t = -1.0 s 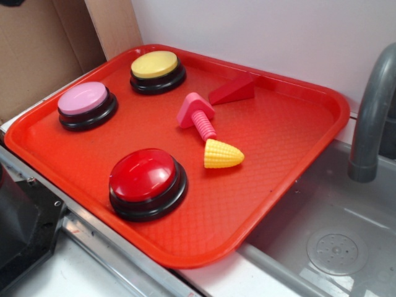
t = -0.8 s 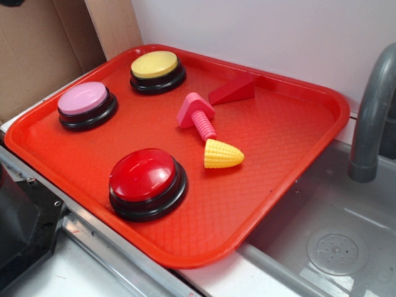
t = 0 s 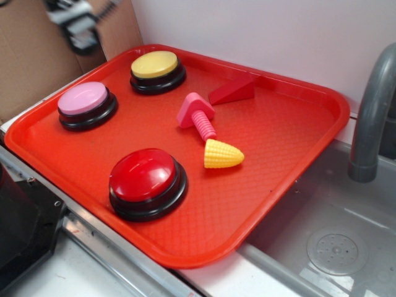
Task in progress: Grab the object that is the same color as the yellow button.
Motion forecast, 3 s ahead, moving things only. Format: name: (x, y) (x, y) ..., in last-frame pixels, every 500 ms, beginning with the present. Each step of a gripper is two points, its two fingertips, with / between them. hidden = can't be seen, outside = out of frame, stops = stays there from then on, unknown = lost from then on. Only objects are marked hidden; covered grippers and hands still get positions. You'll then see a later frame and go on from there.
yellow toy corn: (223, 155) (223, 155) (223, 155) (216, 154) (209, 153) (174, 116) (120, 56)
robot's right gripper: (84, 26)/(100, 49) (188, 86)/(193, 120) (234, 130)/(232, 168) (236, 149)/(235, 184) (232, 154)/(229, 177) (192, 95)/(199, 114) (128, 58)/(142, 70)

